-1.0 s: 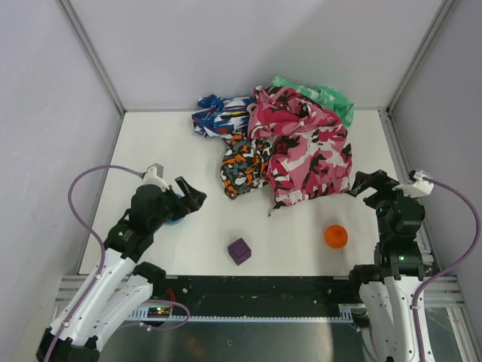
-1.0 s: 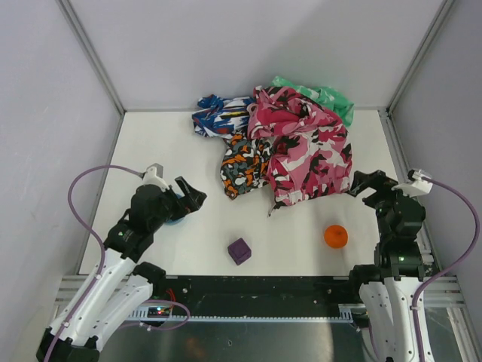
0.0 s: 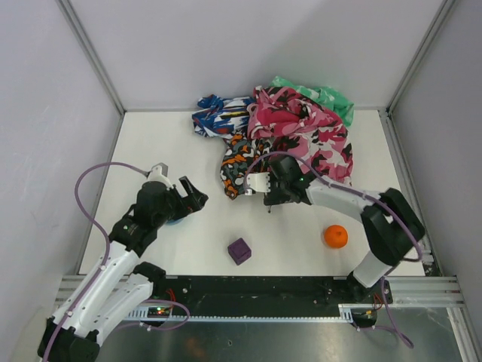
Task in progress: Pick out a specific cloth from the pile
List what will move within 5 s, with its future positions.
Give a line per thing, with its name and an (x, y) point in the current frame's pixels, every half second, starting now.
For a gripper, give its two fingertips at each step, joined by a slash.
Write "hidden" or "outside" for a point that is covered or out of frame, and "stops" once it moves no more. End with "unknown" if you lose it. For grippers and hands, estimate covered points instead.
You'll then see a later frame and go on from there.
pink camouflage cloth: (303, 144) (301, 129) (304, 118) (305, 108) (308, 110) (309, 111) (310, 112) (310, 115) stops
orange and black camouflage cloth: (245, 164) (244, 159) (262, 132) (287, 105) (296, 103) (301, 107) (296, 115) (291, 130) (280, 158) (276, 166) (276, 166)
yellow cloth: hidden (277, 161) (282, 159) (294, 153) (299, 154) (298, 160) (255, 171) (167, 157) (230, 137) (196, 162) (200, 162)
left gripper: (183, 178)/(207, 198) (186, 176)/(208, 198) (214, 160)/(231, 184) (275, 140)/(280, 166) (299, 138)/(301, 155) (292, 151)/(293, 155) (240, 113)/(238, 117) (183, 102)/(182, 108) (190, 109)/(190, 115) (184, 116)/(185, 124) (199, 125)/(204, 144)
right gripper: (267, 202)/(273, 196) (267, 166)/(271, 161) (282, 104)/(286, 101) (310, 81)/(313, 79) (320, 82)/(322, 80) (323, 86)/(326, 83) (325, 88)/(327, 84) (323, 101)/(324, 85) (323, 121)/(327, 93) (314, 155)/(325, 126) (325, 172)/(340, 144)

